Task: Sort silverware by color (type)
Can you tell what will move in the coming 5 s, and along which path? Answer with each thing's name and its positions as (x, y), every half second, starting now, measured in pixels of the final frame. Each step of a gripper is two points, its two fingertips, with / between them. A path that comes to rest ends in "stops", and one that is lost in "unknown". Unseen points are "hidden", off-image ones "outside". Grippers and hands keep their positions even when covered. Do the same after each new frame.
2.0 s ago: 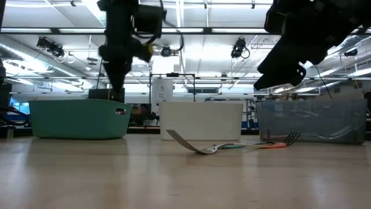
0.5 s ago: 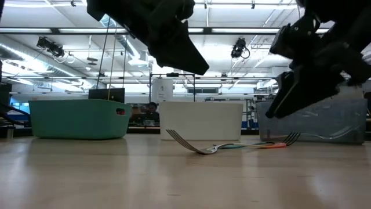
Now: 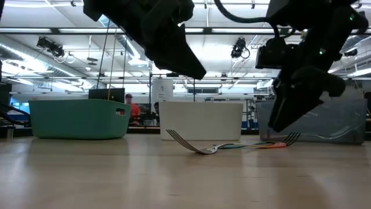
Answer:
teal-handled fork: (260, 143) (260, 143) (250, 140) (241, 136) (232, 133) (222, 115) (213, 99) (210, 90) (209, 84) (209, 78) (210, 73)
robot's left gripper: (203, 77)/(206, 74) (196, 85)/(198, 83) (194, 87)/(196, 85) (194, 87)/(198, 83) (196, 86)/(199, 83) (197, 90)/(196, 92) (190, 98)/(187, 99) (188, 100)/(185, 100) (187, 99)/(187, 100) (188, 99)/(188, 99) (188, 103)/(188, 103)
robot's right gripper: (274, 131)/(270, 127) (311, 135)/(291, 124) (298, 146)/(282, 132) (286, 139)/(285, 138) (279, 134)/(278, 134) (268, 116)/(268, 116) (257, 96)/(257, 96) (254, 79)/(253, 80) (259, 75)/(258, 75) (253, 76)/(246, 77) (253, 44)/(247, 48)

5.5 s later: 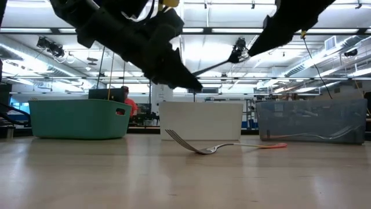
teal-handled fork: (212, 67) (212, 37) (211, 16) hidden hidden hidden hidden (236, 65) (235, 65) (233, 66) (230, 67)
robot's left gripper: (201, 90)/(201, 90) (214, 46)/(214, 46) (215, 37)/(215, 36) (222, 7)/(222, 7) (222, 9)/(222, 8) (220, 18)/(222, 14) (213, 60)/(219, 55) (221, 59)/(226, 49) (229, 37)/(234, 23) (232, 35)/(235, 26) (233, 34)/(233, 34)
robot's right gripper: (255, 47)/(250, 55) (229, 40)/(229, 48) (216, 24)/(219, 32) outside/(212, 3) outside (208, 0)/(208, 1) (213, 41)/(213, 42) (231, 69)/(231, 69) (233, 66)/(232, 67) (226, 70)/(226, 70) (228, 75)/(227, 75)

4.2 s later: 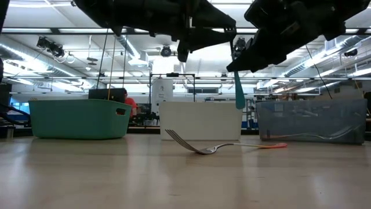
teal-handled fork: (235, 65) (232, 66) (228, 67) (222, 54) (216, 38) (222, 33) (224, 47) (222, 47) (218, 56) (206, 70) (197, 93)
robot's left gripper: (230, 38)/(235, 24) (233, 33)/(234, 30) (233, 35)/(233, 35) (214, 31)/(214, 31) (209, 7)/(209, 7) outside (213, 17)/(214, 15) (208, 64)/(209, 57) (194, 87)/(195, 81) (165, 113)/(165, 108) (131, 111)/(128, 108)
robot's right gripper: (229, 68)/(228, 68) (226, 71)/(226, 71) (230, 78)/(228, 79) (232, 68)/(232, 67) (220, 58)/(221, 55) (215, 52)/(214, 51) (223, 64)/(223, 64) (221, 65)/(221, 65) (217, 71)/(217, 71) (209, 84)/(209, 84) (203, 105)/(203, 105)

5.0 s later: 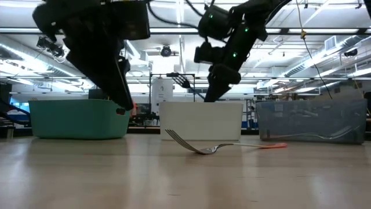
orange-handled fork: (224, 145) (224, 145) (224, 145) (224, 145) (224, 145) (224, 145) (224, 145) (224, 145) (224, 145) (224, 145) (234, 145)
robot's left gripper: (131, 111)/(128, 108) (130, 107)/(128, 103) (130, 107)/(128, 104) (110, 108)/(107, 105) (116, 98)/(112, 99) (123, 95)/(119, 94) (125, 94)/(122, 94) (130, 94)/(127, 94) (129, 94)/(127, 94) (135, 78)/(133, 75) (142, 72)/(140, 67)
robot's right gripper: (203, 105)/(203, 105) (211, 114)/(211, 114) (202, 99)/(202, 99) (193, 83)/(192, 84) (186, 66)/(183, 69) (192, 70)/(187, 75) (216, 108)/(206, 109) (225, 127)/(214, 125) (233, 136)/(222, 133) (250, 152)/(239, 149) (252, 155)/(250, 155)

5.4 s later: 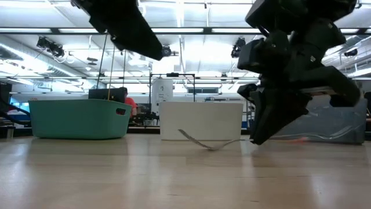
orange-handled fork: (242, 140) (239, 138) (238, 136) (235, 134) (232, 131) (228, 129) (242, 118) (256, 117) (272, 113) (283, 89) (291, 75)
robot's left gripper: (160, 59)/(160, 53) (168, 86)/(168, 84) (204, 103)/(209, 100) (205, 127)/(209, 128) (203, 134)/(203, 134) (203, 135)/(203, 135) (217, 122)/(217, 122) (219, 120)/(219, 120) (213, 105)/(215, 103) (180, 97)/(178, 96) (173, 85)/(171, 83)
robot's right gripper: (255, 143)/(254, 143) (253, 137)/(253, 137) (249, 136)/(249, 136) (244, 132)/(244, 132) (245, 132)/(245, 132) (236, 118)/(231, 116) (257, 127)/(249, 123) (258, 128)/(257, 128) (283, 123)/(283, 123) (294, 101)/(293, 101) (297, 80)/(297, 80)

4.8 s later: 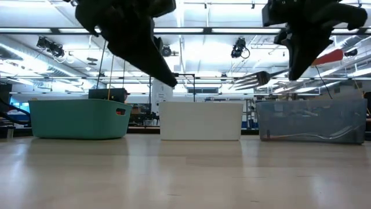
orange-handled fork: (286, 71) (298, 82) (311, 94) (314, 104) (313, 123) (313, 128) stops
robot's left gripper: (175, 87)/(172, 85) (171, 87)/(169, 85) (172, 87)/(169, 85) (171, 87)/(169, 86) (171, 88)/(168, 87) (160, 71)/(155, 69) (138, 62)/(134, 57) (122, 49)/(119, 42) (112, 51)/(110, 45) (102, 50)/(99, 45) (92, 54)/(89, 52)
robot's right gripper: (293, 81)/(293, 81) (304, 86)/(304, 86) (311, 103)/(311, 103) (307, 114)/(307, 114) (304, 118)/(305, 118) (293, 100)/(296, 101) (279, 75)/(282, 77) (277, 52)/(278, 56) (273, 42)/(271, 46) (279, 42)/(278, 46) (285, 45)/(283, 49)

